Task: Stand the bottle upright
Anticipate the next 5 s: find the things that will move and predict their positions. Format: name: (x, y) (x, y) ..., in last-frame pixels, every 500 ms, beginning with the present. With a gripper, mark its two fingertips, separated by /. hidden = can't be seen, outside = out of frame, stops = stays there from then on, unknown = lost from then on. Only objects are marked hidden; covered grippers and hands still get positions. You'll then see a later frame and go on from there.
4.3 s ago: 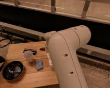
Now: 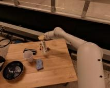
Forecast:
white labeled bottle: (43, 46) (43, 46) (43, 46) (42, 45) (42, 45) (41, 44) (41, 44) (41, 44) (40, 44) stops
robot's right gripper: (39, 38)/(40, 38) (39, 38)/(40, 38) (39, 38)/(39, 38) (38, 37)/(39, 37) (38, 36)/(39, 36) (38, 37)/(38, 36) (38, 36)/(38, 36) (37, 36)/(38, 36) (37, 36)/(37, 36) stops

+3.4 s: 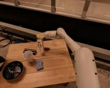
white labeled bottle: (41, 44) (40, 44) (39, 44) (39, 44) (40, 44) (40, 45) (40, 46) (40, 46) (40, 47) (40, 48) (41, 48)
robot's right gripper: (37, 36)/(38, 36) (37, 36)/(37, 36) (36, 37)/(37, 36) (36, 36)/(36, 36) (38, 36)/(38, 36) (38, 38)/(38, 37) (37, 39)/(38, 37) (37, 40)/(37, 38) (38, 40)/(38, 40) (38, 41)/(38, 40) (38, 42)/(38, 41)

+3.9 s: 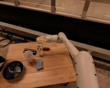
white labeled bottle: (40, 47) (40, 48) (41, 48) (41, 48) (41, 49) (42, 49) (42, 49) (43, 50) (42, 50) (43, 48) (43, 46)
small dark red object: (45, 49) (45, 49) (45, 49) (45, 49) (45, 49) (45, 49) (45, 49) (45, 49) (45, 49) (45, 48) (45, 47)
robot's right gripper: (37, 40)/(37, 39) (38, 41)/(38, 40) (38, 41)/(38, 41) (40, 42)/(40, 41) (39, 41)/(39, 41) (39, 45)/(38, 40) (39, 45)/(38, 40) (38, 44)/(38, 40) (37, 44)/(37, 41) (38, 42)/(38, 41) (38, 40)/(38, 39)

